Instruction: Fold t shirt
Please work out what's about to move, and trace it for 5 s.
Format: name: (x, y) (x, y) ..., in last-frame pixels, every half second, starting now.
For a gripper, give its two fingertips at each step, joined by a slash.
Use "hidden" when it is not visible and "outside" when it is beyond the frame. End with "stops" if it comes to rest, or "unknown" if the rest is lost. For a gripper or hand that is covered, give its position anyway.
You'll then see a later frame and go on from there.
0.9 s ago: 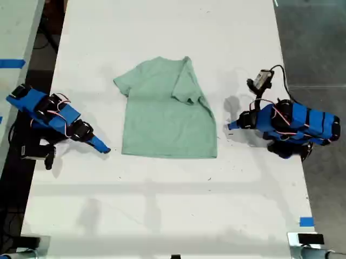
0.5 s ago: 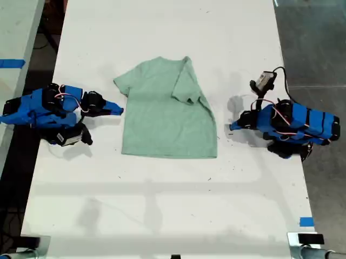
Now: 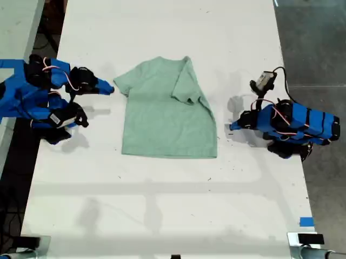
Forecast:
robot's left gripper: (115, 95)/(116, 94) (111, 75)/(120, 75) (117, 80)/(119, 80) (128, 68)/(128, 68) (161, 87)/(161, 86) (166, 87)/(174, 86) (121, 44)/(121, 44) (106, 89)/(106, 89) (116, 107)/(116, 107) stops

